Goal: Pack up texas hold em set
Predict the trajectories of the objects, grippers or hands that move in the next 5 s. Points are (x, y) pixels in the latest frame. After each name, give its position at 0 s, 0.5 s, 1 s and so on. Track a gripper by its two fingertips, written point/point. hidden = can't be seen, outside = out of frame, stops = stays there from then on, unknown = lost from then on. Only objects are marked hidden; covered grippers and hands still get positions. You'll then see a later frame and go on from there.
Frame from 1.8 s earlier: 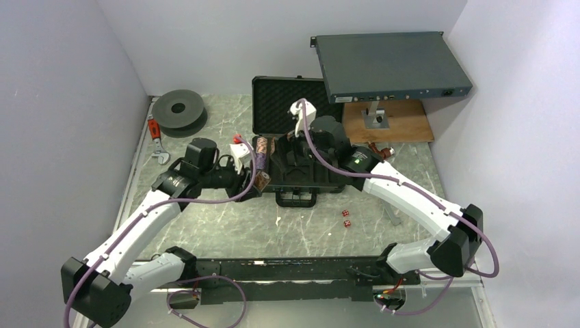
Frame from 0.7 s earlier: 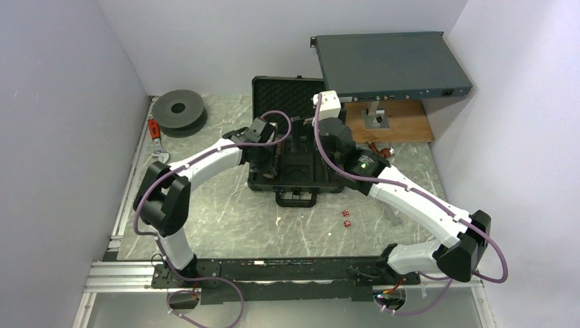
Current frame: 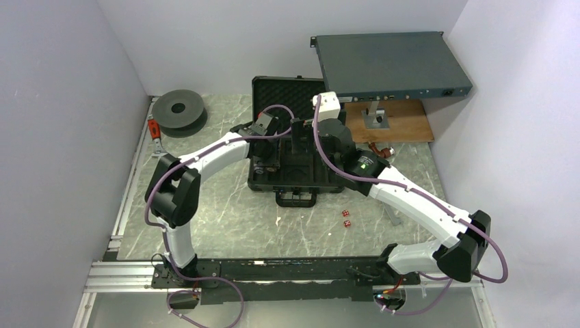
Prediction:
orange-brown poker chip stack: (273, 165) (275, 163) (275, 161) (275, 159) (275, 158) (275, 157) hidden (275, 153) stops
robot's left gripper: (268, 167)/(278, 167) (267, 167)/(280, 167) (268, 159)/(278, 159) (275, 177)/(276, 177) (275, 179)/(275, 179) (272, 179)/(272, 179) (273, 174)/(273, 174) (270, 171)/(273, 171) (255, 167)/(266, 168) (215, 161)/(235, 166) (196, 173)/(221, 179)
robot's right gripper: (294, 133)/(324, 127) (293, 133)/(323, 127) (293, 133)/(323, 127) (294, 133)/(324, 127) (295, 133)/(325, 127) (296, 133)/(327, 126) (294, 133)/(324, 126) (294, 134)/(324, 127) (280, 135)/(308, 126) (289, 152)/(317, 144) (309, 175)/(338, 170)

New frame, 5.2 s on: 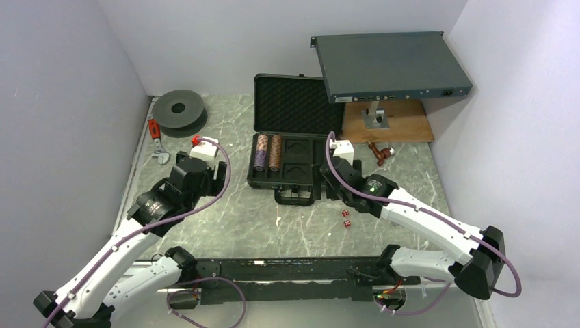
robot's right gripper: (317, 187)/(345, 184) (334, 200)/(360, 202) (334, 204)/(358, 208) (335, 205)/(357, 209) (337, 209)/(355, 212) (337, 209)/(355, 212) (339, 210)/(354, 213) (341, 211)/(352, 213) (343, 212)/(350, 213) stops

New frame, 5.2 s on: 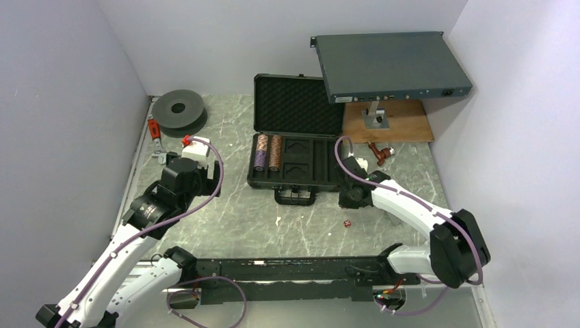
robot's right gripper: (344, 204)/(346, 205) (328, 181)/(330, 181) (290, 167)/(291, 167) (262, 166)/(264, 165) (257, 169)/(259, 169) (261, 172)/(262, 171) (257, 173)/(264, 172) (255, 174)/(267, 171) (277, 167)/(292, 164) (313, 196)/(335, 193) (326, 208)/(354, 210)

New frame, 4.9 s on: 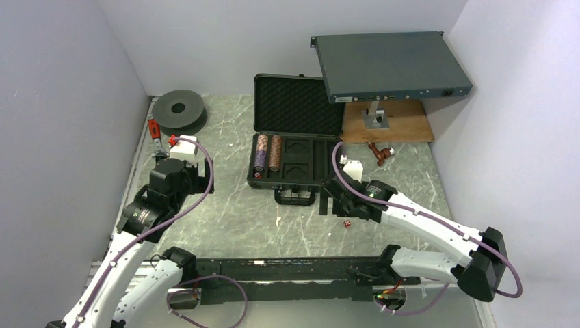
robot's right gripper: (325, 207)/(353, 209) (337, 210)/(362, 215) (339, 214)/(358, 219) (342, 217)/(356, 221) (341, 218)/(353, 221) (341, 219)/(353, 222) (344, 221)/(352, 223) (348, 222)/(348, 222) (338, 206)/(340, 206) (317, 185)/(318, 185) (298, 161)/(300, 161)

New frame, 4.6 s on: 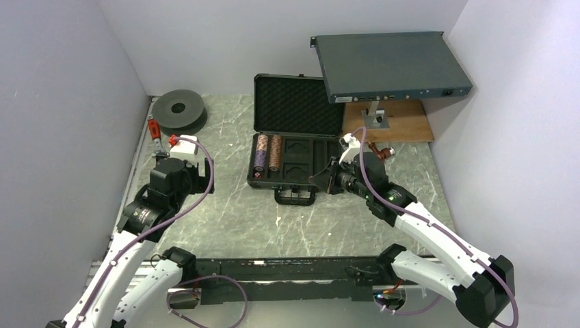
robot's left gripper: (180, 169)/(211, 173) (181, 170)/(211, 173) (181, 170)/(211, 173) (180, 170)/(211, 173) (180, 170)/(210, 173) (180, 170)/(210, 173) (180, 170)/(210, 173) (186, 170)/(215, 173) (212, 123)/(238, 126) (222, 95)/(234, 90) (227, 77)/(234, 73)
robot's right gripper: (313, 179)/(314, 179) (293, 156)/(294, 156) (274, 161)/(276, 160) (273, 171)/(275, 171) (273, 173)/(275, 172) (268, 174)/(279, 171) (271, 172)/(287, 168) (300, 171)/(324, 163) (313, 184)/(337, 179) (318, 194)/(341, 191) (319, 196)/(342, 193)

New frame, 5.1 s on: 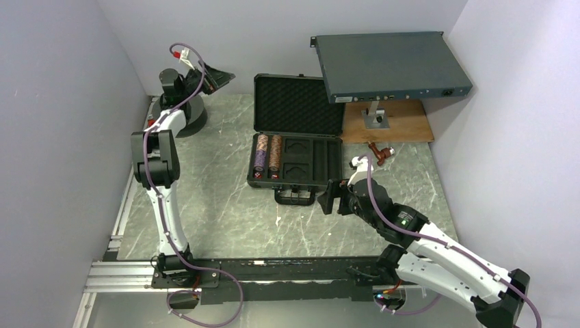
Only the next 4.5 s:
robot's left gripper: (228, 81)/(235, 76) (245, 86)/(250, 79) (250, 83)/(253, 77) (255, 81)/(256, 77) (255, 84)/(256, 82) (255, 88)/(257, 87) (257, 86)/(260, 84) (261, 93)/(267, 90) (264, 87)/(267, 86) (264, 95)/(265, 95)

